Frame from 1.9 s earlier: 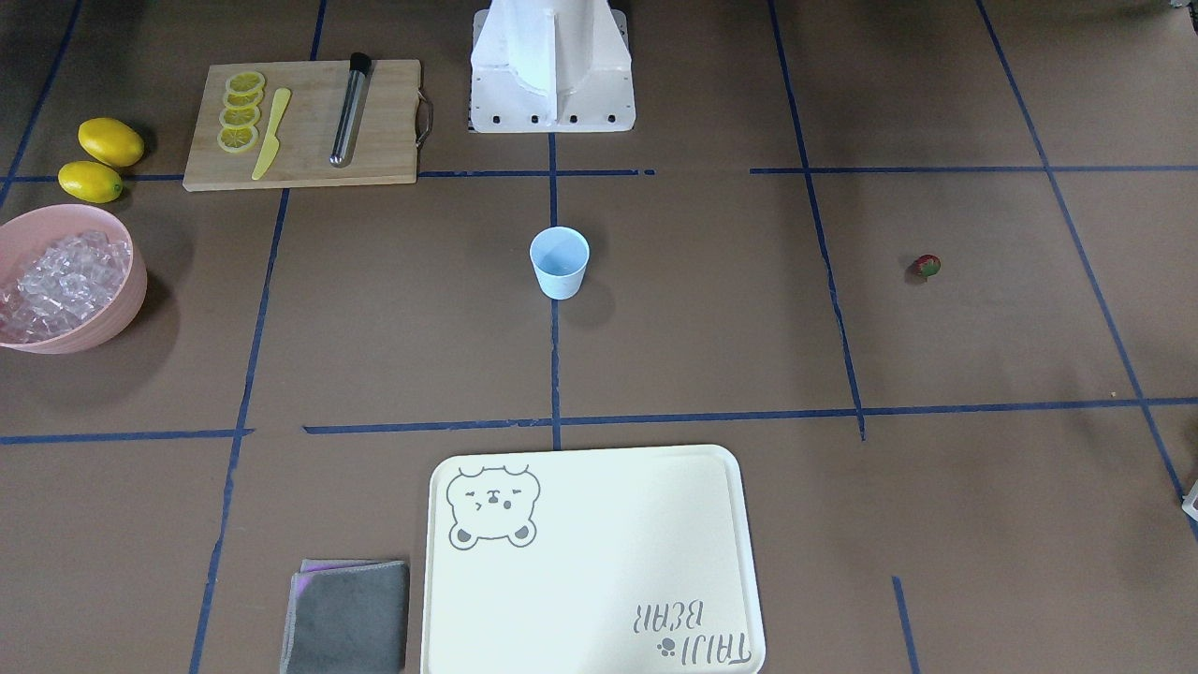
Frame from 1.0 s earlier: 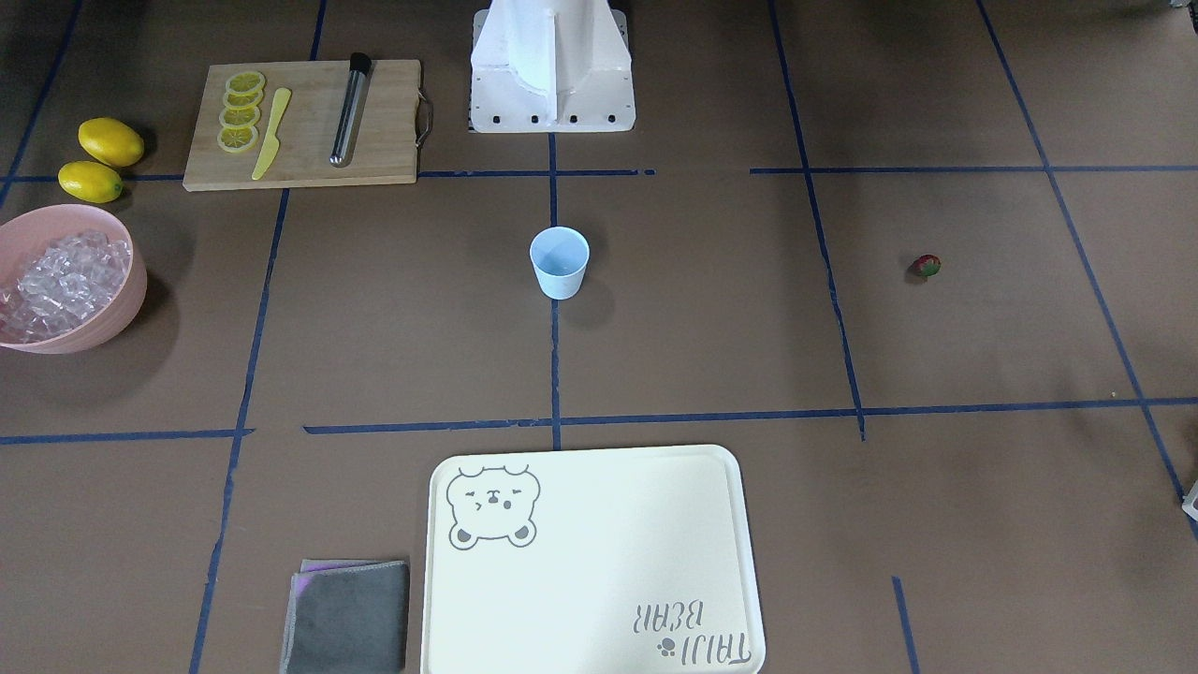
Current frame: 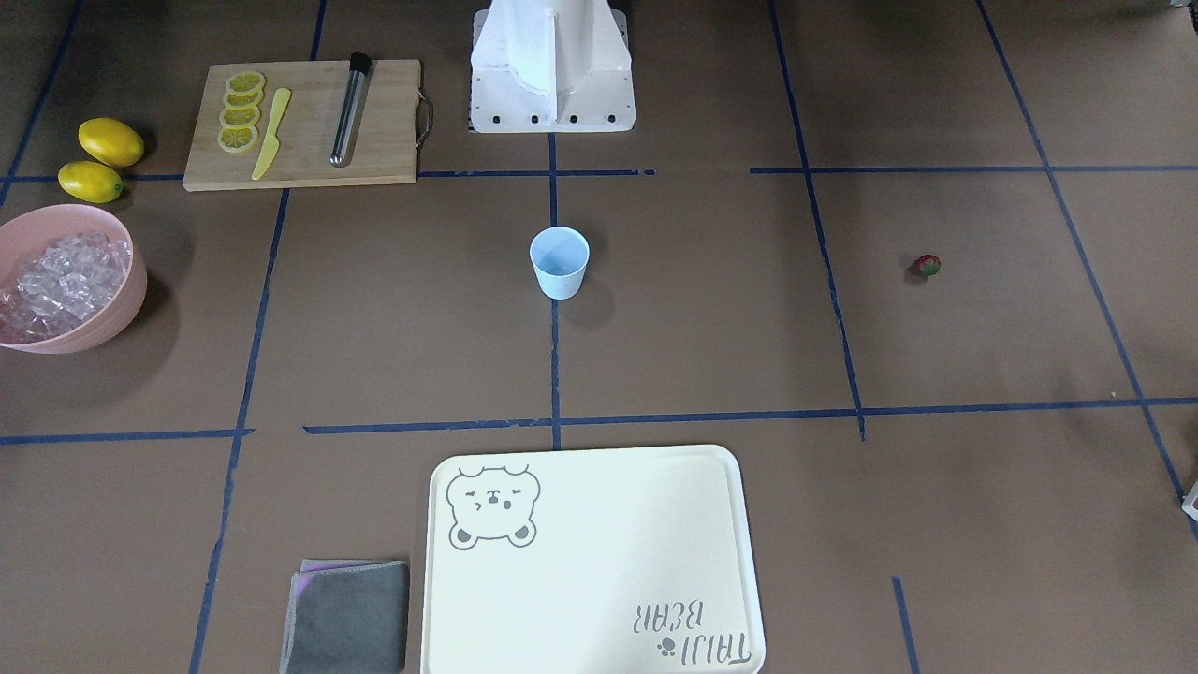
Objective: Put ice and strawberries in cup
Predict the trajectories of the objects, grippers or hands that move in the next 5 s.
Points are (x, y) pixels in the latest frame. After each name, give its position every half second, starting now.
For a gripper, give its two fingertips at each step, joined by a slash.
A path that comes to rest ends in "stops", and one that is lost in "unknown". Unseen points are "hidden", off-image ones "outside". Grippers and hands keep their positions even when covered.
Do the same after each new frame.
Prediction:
clear ice cube: (69, 283) (69, 283) (69, 283) (69, 283) (69, 283) (69, 283) (69, 283) (81, 283) (112, 285) (143, 286) (231, 280)
robot's right gripper: outside outside (38, 251)/outside (80, 265)/(2, 297) (95, 269)/(31, 297) (98, 272)/(45, 296) (95, 274)/(49, 294) (83, 279)/(62, 288) (76, 275)/(58, 283) (97, 277)/(76, 284) (289, 267)/(269, 272)

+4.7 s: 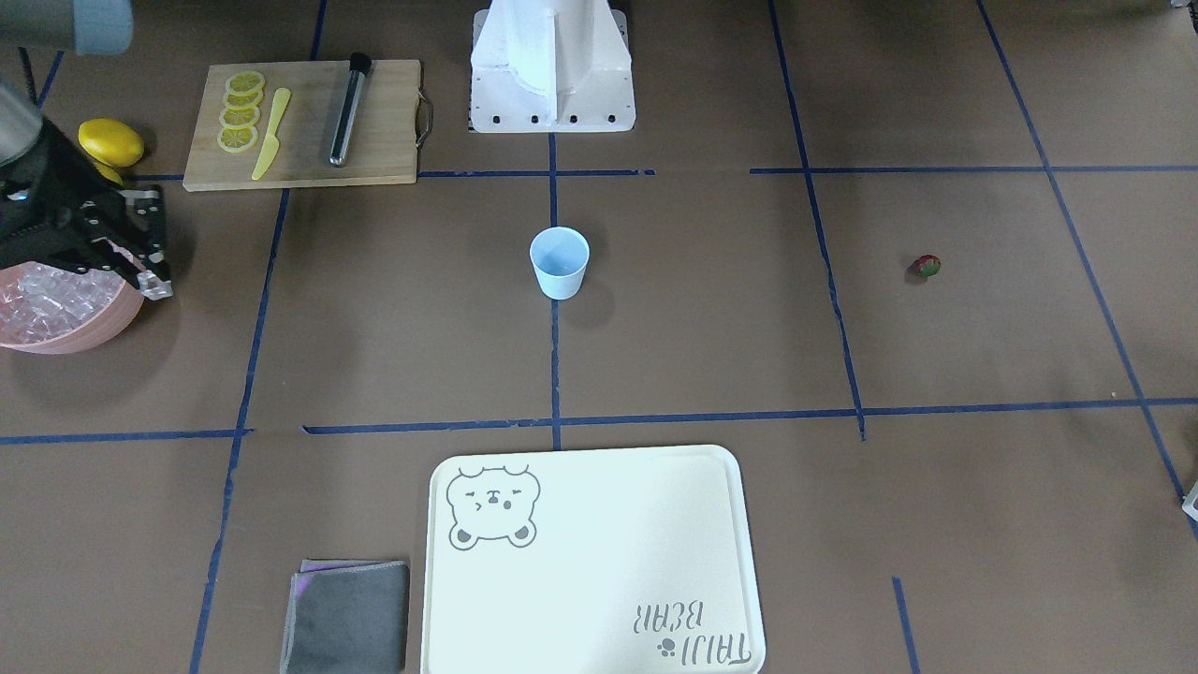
clear ice cube: (155, 286) (280, 277) (406, 267) (531, 257) (545, 253) (555, 249) (563, 243) (558, 232) (571, 238) hidden hidden
robot's right gripper: (157, 278)/(137, 284) (362, 255)/(344, 260) (474, 244)/(456, 247) (541, 251)/(524, 254) (587, 261)/(570, 263) (582, 261)/(565, 262) (571, 251)/(555, 252) (559, 226)/(543, 228) (578, 217)/(535, 221) (588, 214)/(520, 222) (535, 235)/(461, 245)

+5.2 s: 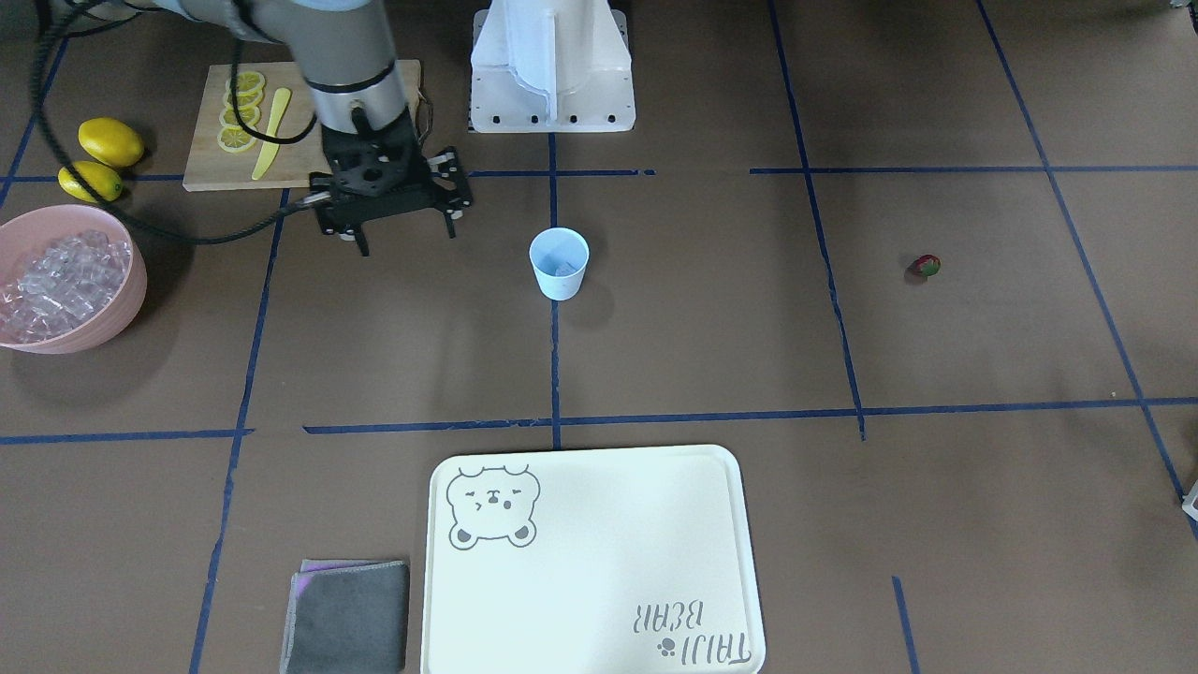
clear ice cube: (36, 283) (36, 283) (36, 283) (36, 283) (36, 283) (36, 283) (36, 283) (36, 283) (36, 283) (92, 281) (172, 279)
robot's right gripper: (455, 235)/(377, 252) (261, 243)/(174, 267) (97, 234)/(10, 254) (39, 265)/outside (61, 283)/outside (69, 279)/(6, 287) (63, 279)/(4, 286) (58, 282)/(17, 287) (51, 284)/(30, 287) (53, 279)/(30, 282) (112, 284)/(88, 289)

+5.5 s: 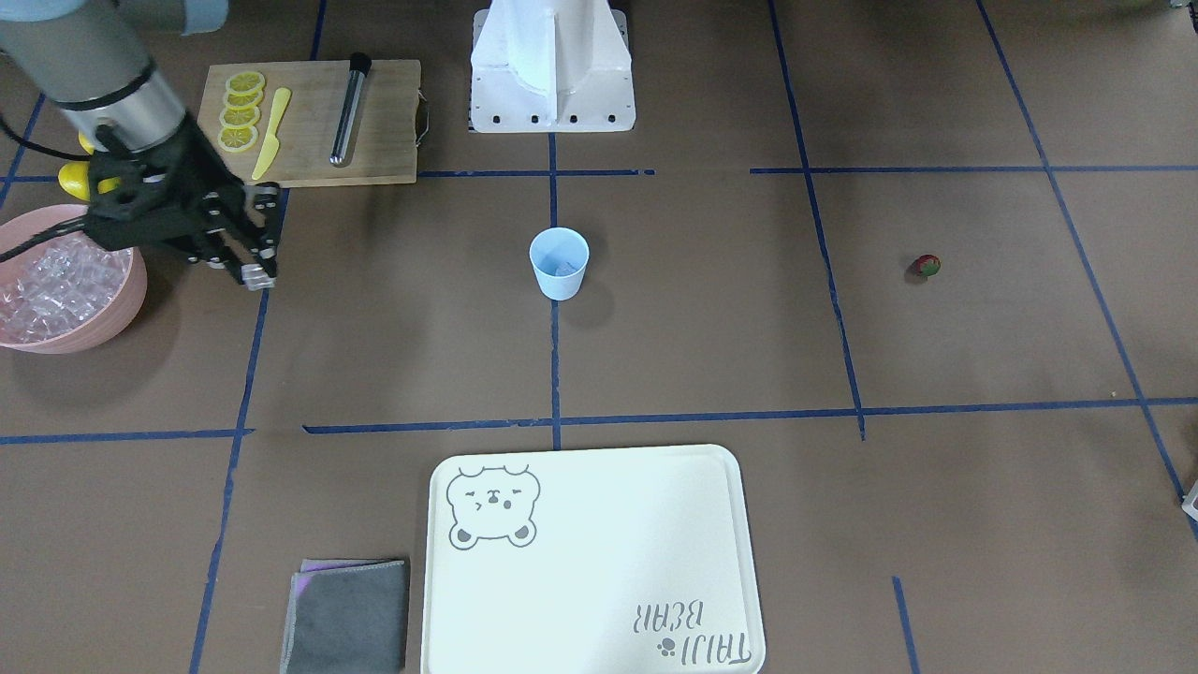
clear ice cube: (256, 277) (374, 261) (491, 244) hidden hidden hidden hidden hidden hidden hidden hidden
robot's right gripper: (283, 273)/(259, 279) (458, 242)/(436, 246) (543, 233)/(523, 236) (569, 241)/(550, 243) (585, 238)/(535, 243) (571, 234)/(501, 241) (414, 244)/(334, 262) (221, 259)/(135, 285) (108, 245)/(25, 269) (82, 246)/(0, 260) (73, 255)/(0, 264)

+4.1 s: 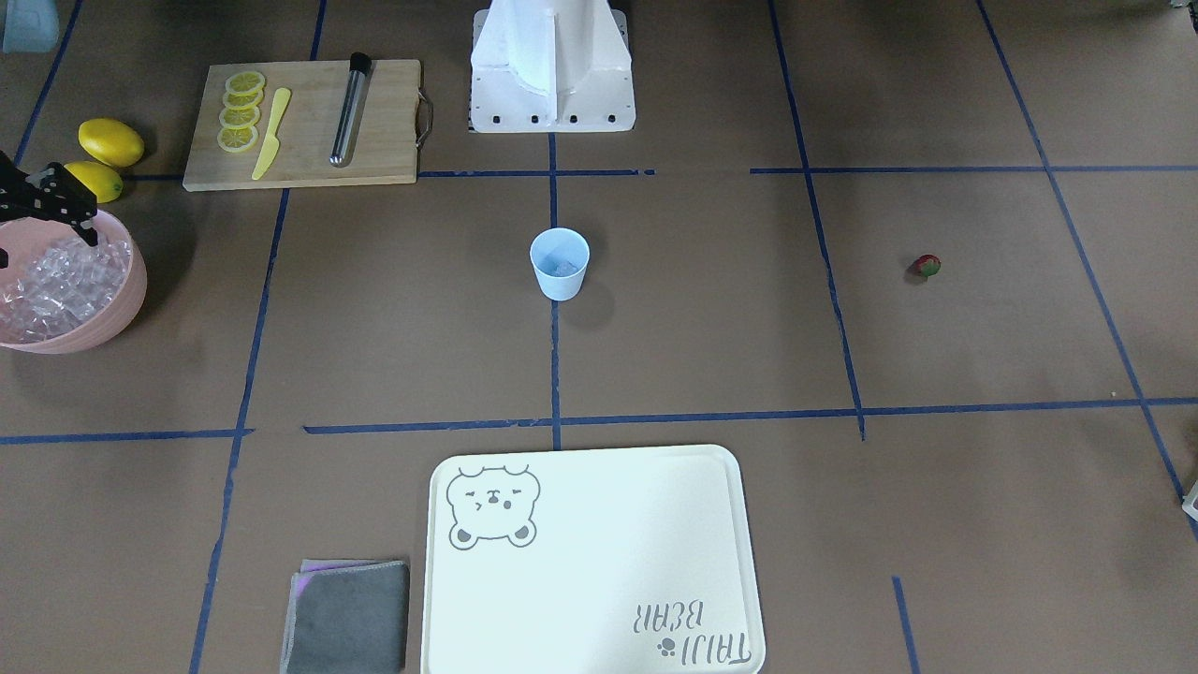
clear ice cube: (54, 260) (54, 260) (54, 260) (54, 260) (54, 260) (54, 260) (54, 260) (54, 260) (54, 260) (87, 271) (132, 287)
robot's right gripper: (96, 245)/(13, 266) (79, 249)/outside (71, 257)/outside (66, 261)/(1, 268) (69, 264)/(8, 271) (74, 263)/(21, 270) (78, 262)/(32, 269) (80, 258)/(35, 265) (67, 259)/(48, 262) (75, 250)/(56, 253) (126, 275)/(106, 280)

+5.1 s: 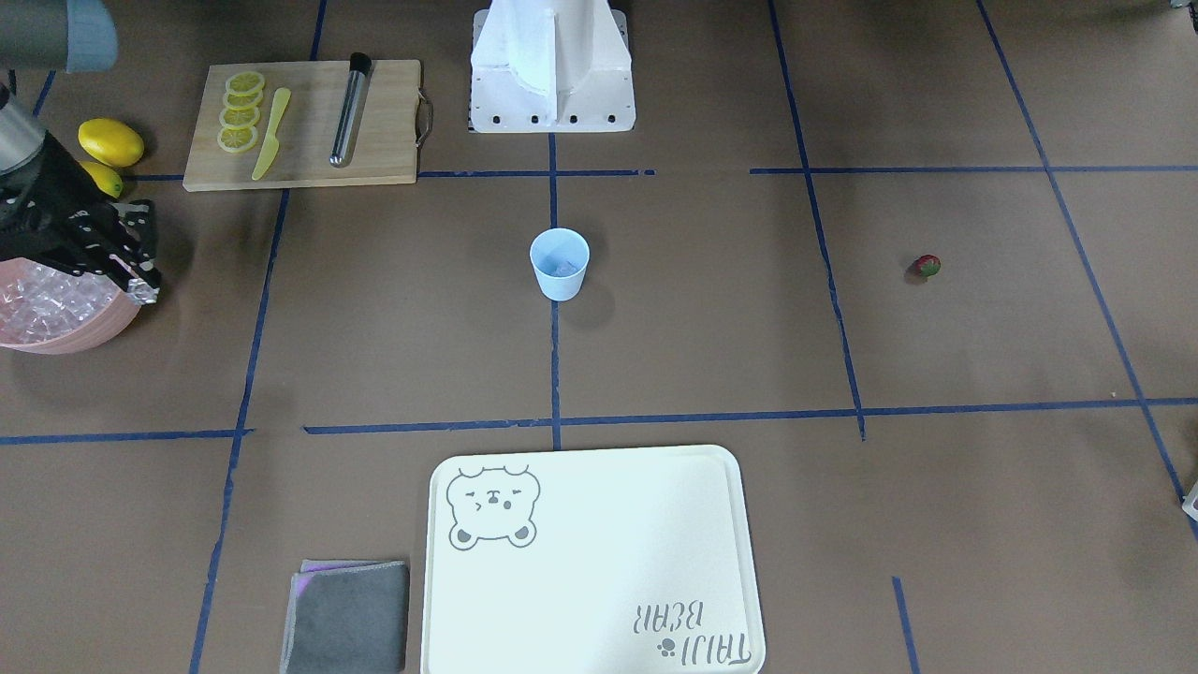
clear ice cube: (142, 290) (314, 277) (485, 263) (568, 259) (565, 263) stops
robot's left gripper: outside outside/(1196, 186) outside/(1192, 187) outside/(1190, 188) outside/(1189, 188) outside/(1188, 189) outside/(1190, 191) outside/(1196, 201) outside outside (1135, 254)/(1069, 236)
robot's right gripper: (152, 284)/(132, 289) (368, 282)/(349, 285) (550, 254)/(532, 255) (577, 252)/(559, 253) (571, 245)/(552, 246) (586, 228)/(529, 232) (520, 244)/(443, 253) (269, 309)/(175, 335) outside outside outside

